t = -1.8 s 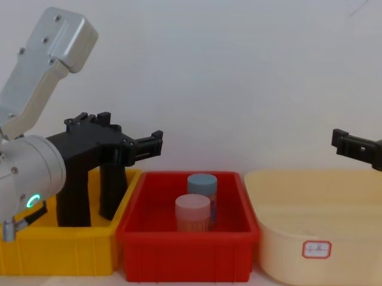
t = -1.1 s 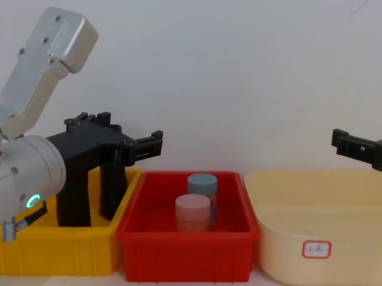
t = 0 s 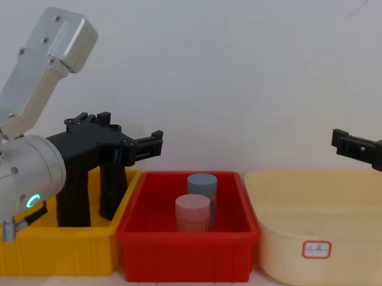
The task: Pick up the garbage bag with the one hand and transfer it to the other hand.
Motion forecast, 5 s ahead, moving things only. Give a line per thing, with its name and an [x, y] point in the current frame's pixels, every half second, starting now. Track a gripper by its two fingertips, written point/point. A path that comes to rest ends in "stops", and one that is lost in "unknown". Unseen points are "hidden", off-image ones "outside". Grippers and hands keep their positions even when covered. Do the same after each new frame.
black garbage bag roll: [72, 190] [72, 190] [72, 190] [72, 190] [72, 190] [72, 190] [72, 190] [72, 190] [72, 190] [71, 190] [69, 181]
robot's left gripper: [109, 117]/[159, 137] [109, 117]/[159, 137] [102, 118]/[150, 140] [63, 129]/[107, 153] [25, 133]/[65, 155] [17, 130]/[55, 150] [32, 131]/[69, 151] [44, 136]/[80, 155] [58, 143]/[94, 162] [71, 150]/[93, 161] [74, 149]/[91, 157]

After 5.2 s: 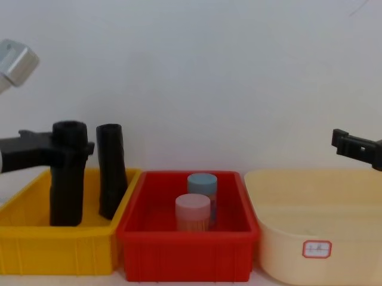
black garbage bag roll: [67, 175] [82, 117] [124, 72] [176, 63] [208, 68] [220, 69] [228, 67] [236, 64] [246, 64] [248, 69] [251, 73]
robot's left gripper: [73, 138]/[90, 146] [83, 81]/[101, 86] [124, 32]/[142, 34] [181, 18]/[199, 18] [210, 25]/[229, 25] [223, 22]/[242, 21] [230, 20]/[250, 19] [239, 12]/[259, 11] [251, 15]/[272, 13] [259, 24]/[281, 23] [262, 26]/[284, 25]
robot's right gripper: [334, 134]/outside [334, 134]/outside [333, 133]/outside [309, 117]/[359, 109] [267, 98]/[312, 87] [236, 96]/[279, 78] [231, 94]/[273, 75] [219, 94]/[261, 77] [204, 91]/[248, 76] [204, 86]/[241, 75] [209, 84]/[234, 76]

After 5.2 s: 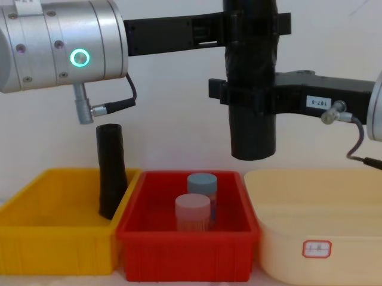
black garbage bag roll: [252, 75] [264, 74] [276, 73] [306, 89] [340, 110] [354, 155] [363, 206] [355, 218] stops
robot's left gripper: [262, 27]/[287, 25] [252, 29]/[298, 27] [227, 17]/[273, 11] [190, 0]/outside [144, 8]/[186, 4] [112, 45]/[156, 49] [95, 82]/[139, 90] [89, 92]/[133, 101] [87, 95]/[132, 105] stops
robot's right gripper: [211, 83]/[235, 76] [220, 76]/[245, 70] [235, 80]/[259, 74] [270, 100]/[293, 93] [305, 119]/[328, 112] [326, 125]/[350, 119] [324, 130]/[364, 119] [323, 131]/[367, 119] [290, 141]/[331, 127] [251, 162]/[286, 145] [235, 171]/[265, 150]

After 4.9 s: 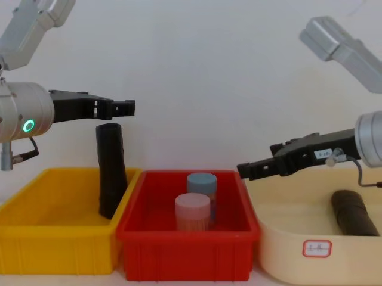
toothpick jar with pink lid: [193, 221] [193, 221] [193, 221] [193, 221] [193, 221] [193, 221] [193, 221] [192, 221] [190, 222] [202, 193] [214, 165]
robot's right gripper: [237, 170]/[268, 150] [216, 185]/[243, 161] [201, 190]/[227, 165] [189, 196]/[214, 171] [177, 202]/[201, 177] [167, 208]/[192, 183] [164, 210]/[189, 186] [167, 208]/[184, 192] [167, 207]/[183, 191] [173, 187]/[190, 172] [188, 149]/[206, 136]

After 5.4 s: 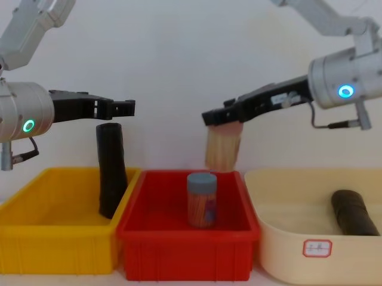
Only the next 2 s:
toothpick jar with pink lid: [224, 142] [267, 139] [311, 136] [307, 210] [297, 204]
robot's right gripper: [203, 117]/[221, 106] [249, 95]/[269, 85] [292, 111]/[312, 101] [293, 121]/[318, 109] [290, 122]/[321, 107]

